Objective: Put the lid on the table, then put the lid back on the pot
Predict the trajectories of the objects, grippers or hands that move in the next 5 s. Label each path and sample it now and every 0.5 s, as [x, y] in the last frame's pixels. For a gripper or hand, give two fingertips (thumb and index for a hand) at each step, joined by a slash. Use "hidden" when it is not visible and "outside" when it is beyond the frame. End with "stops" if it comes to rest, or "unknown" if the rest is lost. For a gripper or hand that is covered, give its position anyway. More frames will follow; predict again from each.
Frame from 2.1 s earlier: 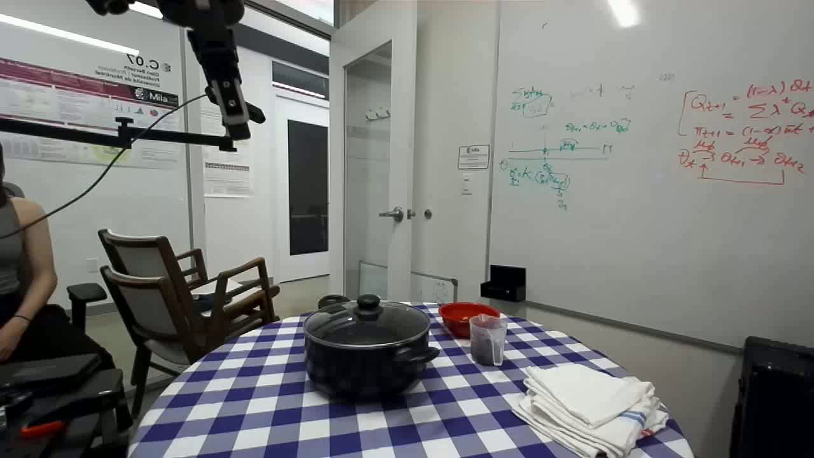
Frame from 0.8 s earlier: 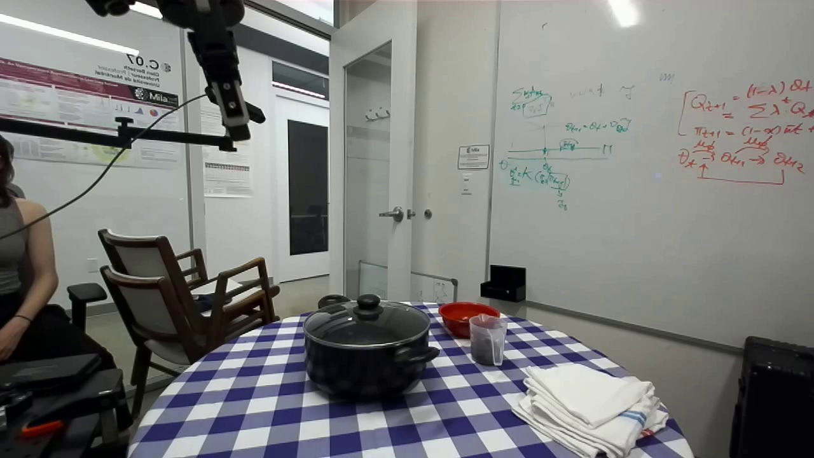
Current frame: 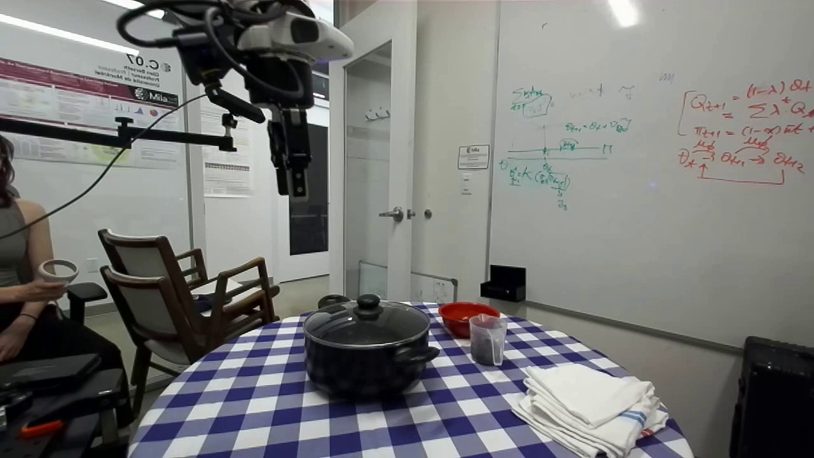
glass lid with black knob: [368, 323] [368, 323] [368, 323] [368, 323] [368, 323] [368, 323] [368, 323] [368, 323] [370, 320] [381, 295] [391, 264]
human hand on the left: [0, 347]/[0, 360] [8, 346]/[11, 355] [11, 333]/[14, 342] [13, 319]/[18, 328] [11, 318]/[16, 328] [10, 318]/[14, 329] [9, 319]/[14, 329] [9, 319]/[14, 329] [7, 319]/[12, 330] [3, 319]/[6, 330] [0, 319]/[0, 331]
human hand on the right: [56, 281]/[65, 289] [77, 301]/[86, 308] [81, 318]/[90, 324] [84, 334]/[91, 340] [83, 338]/[93, 345] [83, 341]/[96, 347] [84, 342]/[97, 347] [83, 342]/[96, 349] [79, 336]/[92, 343] [52, 292]/[69, 297] [20, 258]/[37, 263]
gripper: [301, 202]/[289, 197] [349, 220]/[335, 213] [371, 250]/[357, 244] [369, 277]/[355, 270] [369, 291]/[355, 281] [367, 296]/[351, 283] [373, 306]/[357, 293] [382, 310]/[365, 299] [377, 310]/[368, 304] [379, 308]/[370, 302] [401, 246]/[389, 242]

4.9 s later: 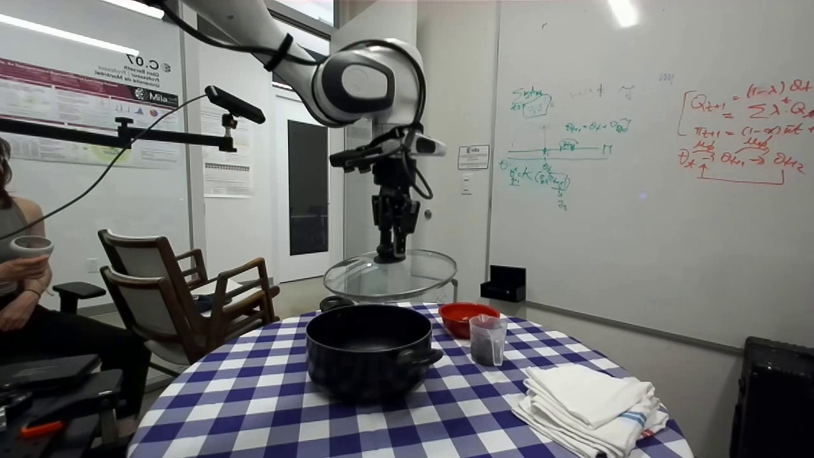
glass lid with black knob: [390, 274] [358, 277] [300, 328] [268, 393] [263, 430] [279, 439] [294, 447] [303, 453] stops
gripper: [399, 256]/[387, 251] [384, 225]/[375, 221] [309, 300]/[317, 287] [273, 363]/[296, 343] [264, 418]/[293, 396] [283, 434]/[309, 412] [290, 453]/[316, 430] outside/[316, 441] outside/[319, 438] outside/[328, 425] outside/[322, 417]

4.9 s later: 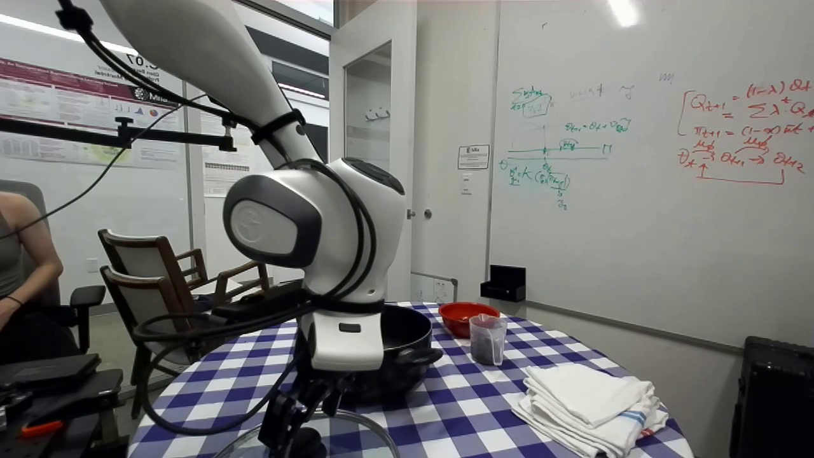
glass lid with black knob: [305, 453] [305, 453] [305, 453] [305, 454] [309, 456] [348, 402] [379, 347] [381, 321] [383, 294] [382, 288] [379, 296]
human hand on the right: outside outside outside outside outside outside [36, 300]/[53, 307] [48, 307]/[63, 314] [59, 315]/[73, 321] stops
gripper: outside/[325, 418] outside/[317, 420] outside/[306, 436] outside/[303, 439] outside [307, 430]/[336, 403] [364, 299]/[372, 291] [361, 275]/[361, 270] [372, 264]/[367, 261] [371, 285]/[364, 281] [371, 288]/[365, 284]

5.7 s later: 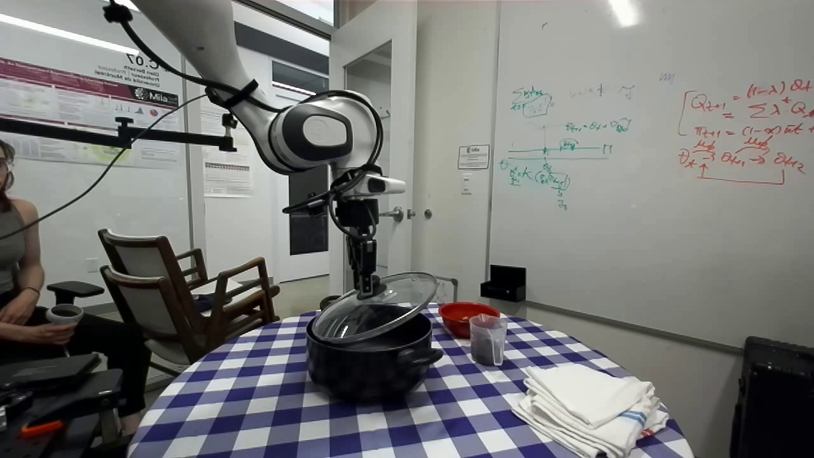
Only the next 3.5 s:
glass lid with black knob: [375, 307] [372, 308] [370, 309] [366, 309] [359, 314] [357, 319] [356, 323] [355, 327]
human hand on the right: [62, 322]/[78, 327] [62, 322]/[76, 327] [62, 322]/[78, 327] [67, 326]/[81, 332] [69, 328]/[81, 335] [70, 330]/[84, 336] stops
gripper: [367, 295]/[361, 290] [365, 297]/[359, 292] [364, 298]/[356, 293] [361, 298]/[352, 293] [356, 301]/[345, 297] [355, 303]/[344, 299] stops

